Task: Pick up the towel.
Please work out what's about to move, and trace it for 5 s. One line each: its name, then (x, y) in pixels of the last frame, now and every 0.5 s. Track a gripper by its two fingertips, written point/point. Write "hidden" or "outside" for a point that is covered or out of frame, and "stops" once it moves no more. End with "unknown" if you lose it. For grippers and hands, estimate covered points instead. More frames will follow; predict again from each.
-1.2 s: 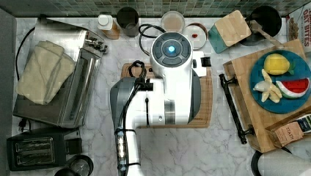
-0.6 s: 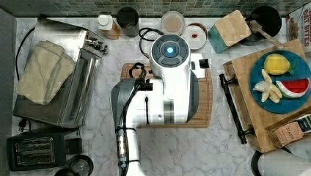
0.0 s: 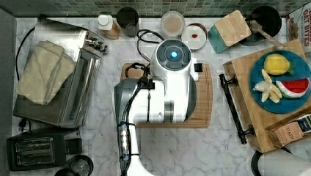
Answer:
gripper: (160, 84)/(157, 81) (146, 76)/(143, 72) (118, 80)/(105, 72) (87, 89)/(59, 81) (73, 93)/(46, 84) (76, 92)/(52, 83) (69, 92)/(45, 84) (62, 89)/(37, 81) (60, 80)/(35, 72) (56, 76)/(38, 70) (47, 71)/(40, 68)

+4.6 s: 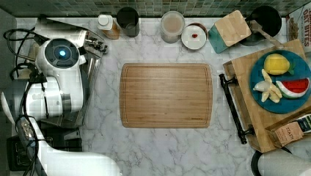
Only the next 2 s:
folded beige towel: (46, 72) (46, 72) (55, 74) (94, 74) (118, 74)
gripper: (52, 74)/(37, 69) (48, 71)/(42, 69) (59, 81)/(53, 79) (88, 82)/(82, 80) (137, 86)/(133, 82)

